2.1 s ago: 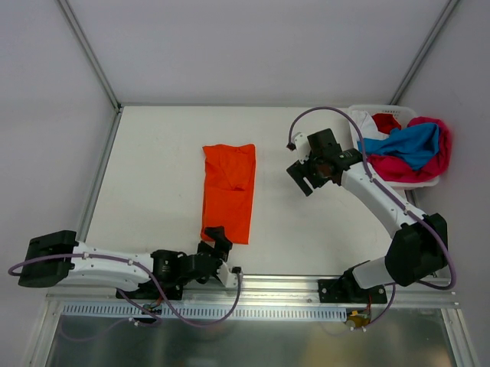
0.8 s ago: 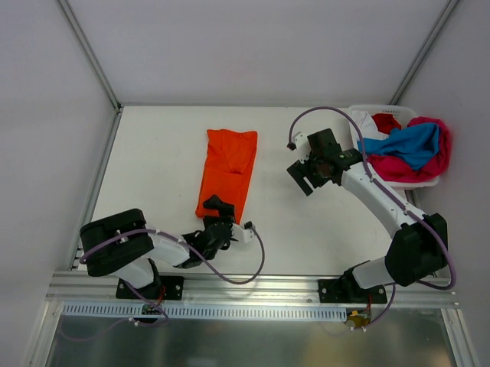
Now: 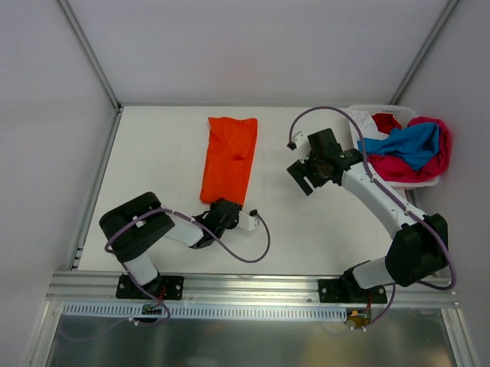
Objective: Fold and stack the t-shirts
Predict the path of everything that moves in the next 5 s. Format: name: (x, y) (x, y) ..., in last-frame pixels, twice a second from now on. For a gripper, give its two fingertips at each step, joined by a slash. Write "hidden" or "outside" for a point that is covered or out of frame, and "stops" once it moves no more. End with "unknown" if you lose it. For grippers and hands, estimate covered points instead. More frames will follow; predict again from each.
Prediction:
orange t-shirt: (229, 160) (236, 196) (238, 200) (240, 196) (244, 179) (245, 165) (244, 173) (253, 209) (253, 222) (256, 219) (256, 217)
robot's left gripper: (223, 200)/(223, 200) (232, 239)/(232, 240) (244, 242)/(244, 243) (239, 202)/(238, 203) (240, 171)/(240, 172) (239, 143)/(240, 144) (246, 173)/(245, 174) (252, 190)/(252, 191) (248, 204)/(248, 205) (257, 195)/(257, 196) (256, 191)/(256, 193)
robot's right gripper: (304, 188)/(321, 173) (304, 188)/(321, 173) (305, 187)/(322, 172) (306, 186)/(324, 171) (308, 185)/(326, 170) (311, 183)/(329, 169) stops

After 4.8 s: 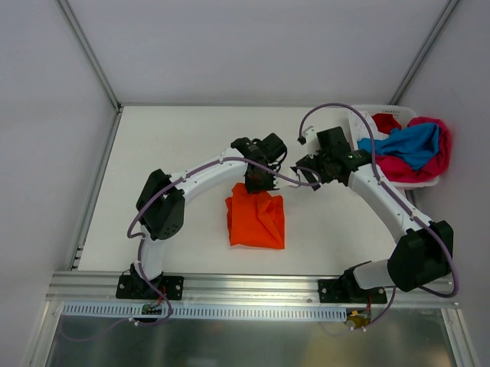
orange t-shirt: (256, 218) (256, 216) (256, 215) (256, 210) (256, 210) (256, 211) (257, 212) (257, 213) (263, 218) (269, 223) (269, 222)
robot's left gripper: (256, 192)/(256, 193) (255, 174)/(255, 199) (240, 161)/(244, 189) (251, 188)/(244, 203) (253, 174)/(250, 190) (265, 176)/(264, 195) (269, 181)/(267, 201) (280, 176)/(282, 197) (294, 201)/(291, 222) (283, 149)/(294, 172) (259, 215)/(251, 242)

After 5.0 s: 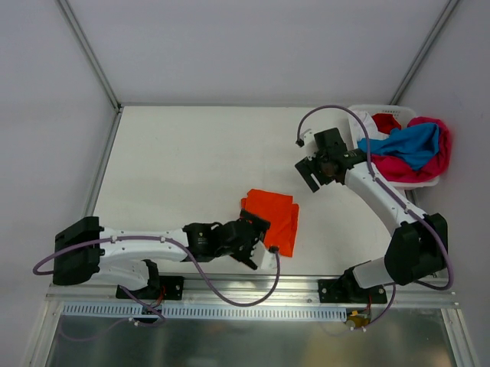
orange t-shirt: (269, 222) (269, 222) (269, 222) (269, 221) (269, 212) (254, 189) (204, 156) (164, 138) (142, 131) (130, 123) (134, 118)
robot's left gripper: (259, 215)/(251, 242) (251, 236)/(240, 259) (251, 236)/(241, 260) (261, 240)/(252, 266) (273, 219)/(271, 244) (261, 217)/(260, 218) (201, 162)/(201, 162) (174, 150)/(174, 151) (138, 148)/(138, 149) (133, 134)/(133, 134) (140, 133)/(140, 134)
robot's right gripper: (313, 184)/(332, 171) (314, 188)/(332, 175) (316, 188)/(335, 176) (317, 187)/(336, 175) (318, 186)/(337, 173) (320, 184)/(340, 171) (321, 183)/(340, 171) (321, 182)/(341, 170) (323, 182)/(343, 170) (324, 182)/(344, 171) (329, 184)/(349, 173)

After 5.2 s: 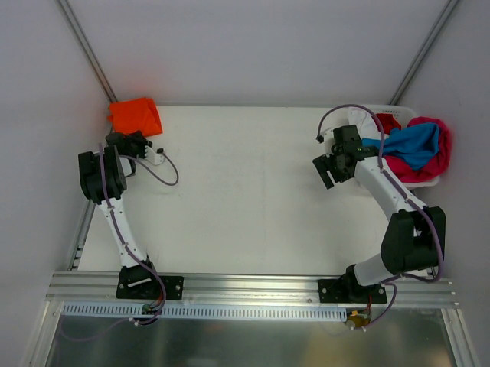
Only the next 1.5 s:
orange t-shirt: (136, 118) (143, 125) (133, 125) (126, 125)
robot's left gripper: (141, 132)/(141, 133) (148, 141)/(148, 142) (133, 145)/(133, 145) (127, 119)/(129, 137)

